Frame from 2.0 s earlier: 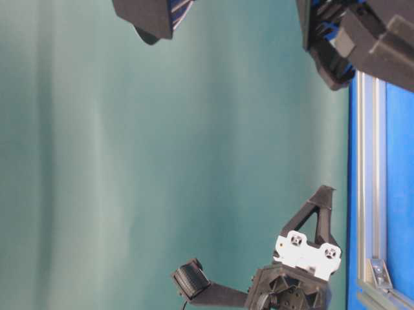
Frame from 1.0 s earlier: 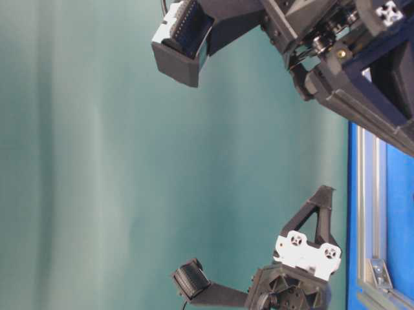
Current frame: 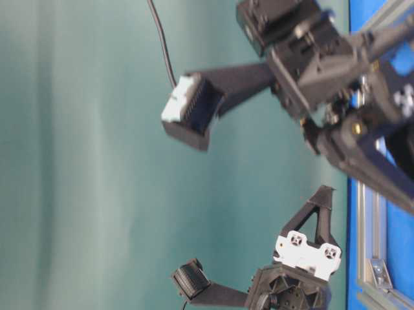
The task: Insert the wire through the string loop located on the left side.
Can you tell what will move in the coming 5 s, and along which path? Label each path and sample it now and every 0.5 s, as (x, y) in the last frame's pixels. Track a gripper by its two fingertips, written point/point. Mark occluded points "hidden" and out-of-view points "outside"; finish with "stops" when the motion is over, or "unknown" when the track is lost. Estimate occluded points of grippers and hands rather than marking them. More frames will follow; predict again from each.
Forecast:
left gripper: (329, 187)/(329, 187) (329, 187)/(329, 187) (329, 187)/(329, 187) (329, 187)/(329, 187) (329, 187)/(329, 187) (329, 187)/(329, 187) (329, 187)/(329, 187) (329, 187)/(329, 187) (331, 233)/(331, 233) (334, 278)/(334, 278) outside

